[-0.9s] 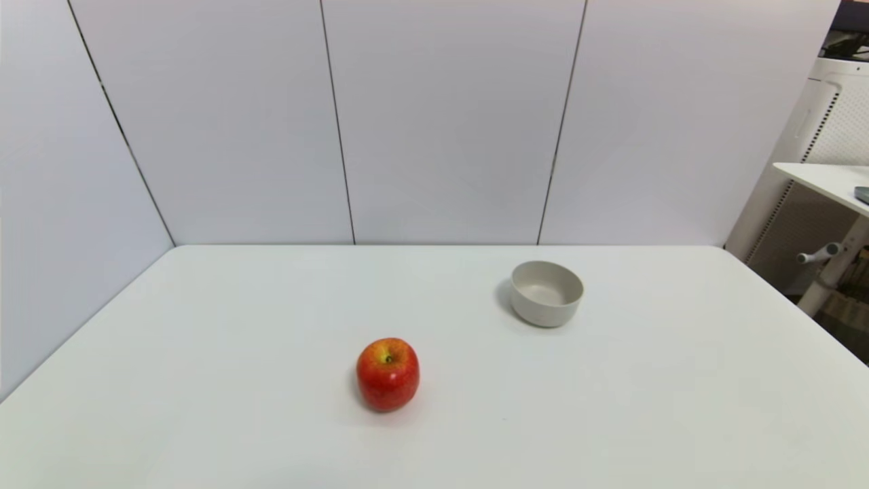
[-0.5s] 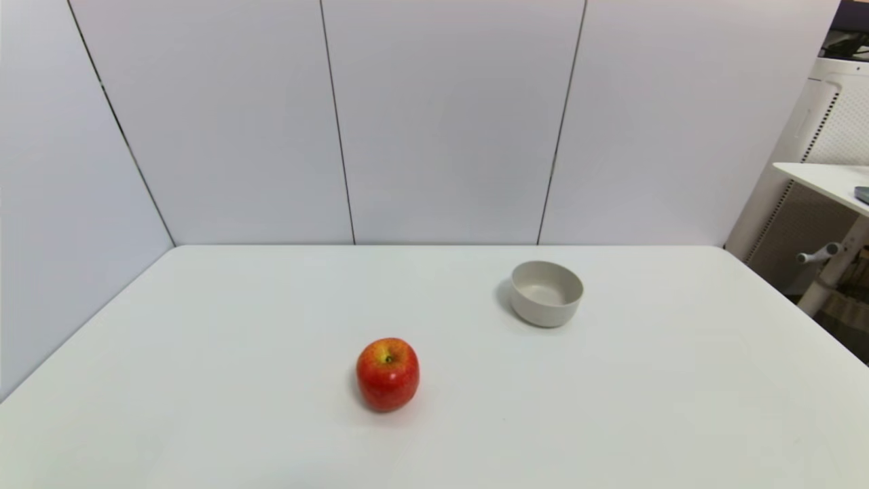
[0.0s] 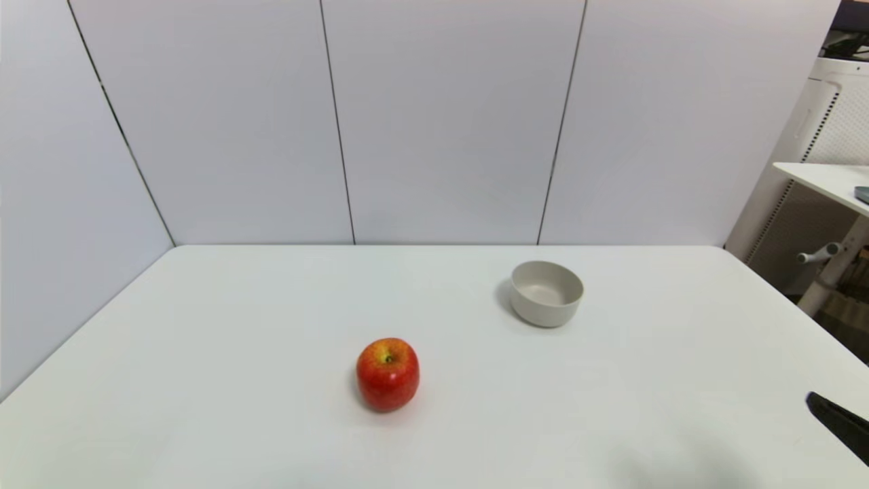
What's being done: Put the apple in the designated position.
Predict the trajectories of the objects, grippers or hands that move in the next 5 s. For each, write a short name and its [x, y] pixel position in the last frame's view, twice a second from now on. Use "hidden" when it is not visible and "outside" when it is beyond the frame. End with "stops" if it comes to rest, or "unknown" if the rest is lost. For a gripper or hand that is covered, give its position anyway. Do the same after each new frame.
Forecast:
red apple: [388, 374] [388, 374] [388, 374] [388, 374] [388, 374] [387, 375] [386, 376] [391, 359] [445, 257] [515, 177] [529, 188]
robot's right gripper: outside [665, 384] [523, 377] [442, 371] [415, 373] [409, 372] [394, 379] [391, 373] [443, 257] [524, 169] [541, 211]

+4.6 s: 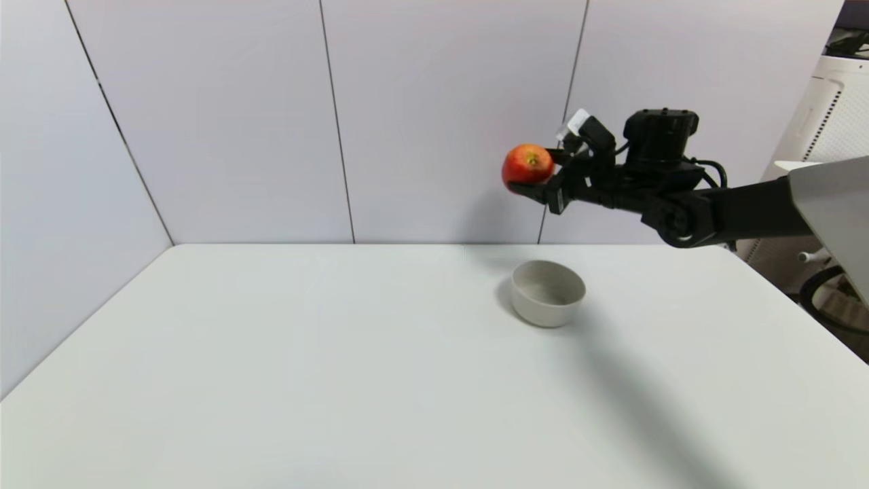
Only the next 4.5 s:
red apple: [528, 170] [529, 192] [530, 214] [531, 233] [530, 240] stops
robot's right gripper: [532, 173] [540, 217] [533, 226] [534, 233] [534, 232] [570, 214] [749, 270] outside outside outside

